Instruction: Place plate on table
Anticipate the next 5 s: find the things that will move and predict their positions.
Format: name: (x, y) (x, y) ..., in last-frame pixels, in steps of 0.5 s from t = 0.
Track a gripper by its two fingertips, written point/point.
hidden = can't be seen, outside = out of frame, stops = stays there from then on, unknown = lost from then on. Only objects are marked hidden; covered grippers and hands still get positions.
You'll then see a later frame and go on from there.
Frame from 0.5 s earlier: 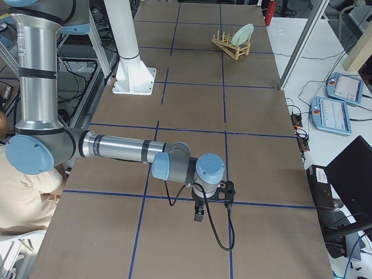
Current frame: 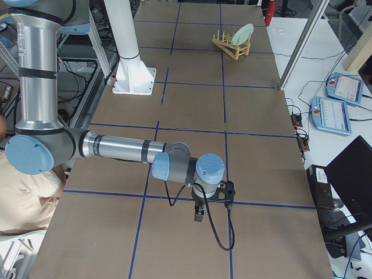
pale green plate: (242, 35) (242, 35) (242, 35) (242, 35) (242, 35) (242, 35) (242, 35) (242, 35) (242, 35) (243, 31) (244, 23)

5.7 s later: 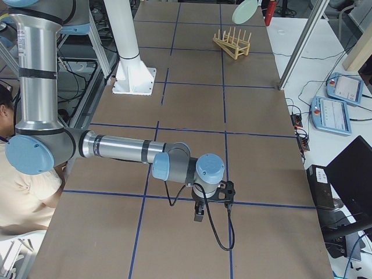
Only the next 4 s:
pale green plate: (245, 11) (227, 30) (213, 45) (203, 53) (193, 62) (189, 65) stops
right gripper: outside outside (223, 38)/(225, 41) (215, 43)/(220, 47) (207, 48)/(214, 53) (216, 27)/(222, 34) (228, 2)/(233, 8) outside outside

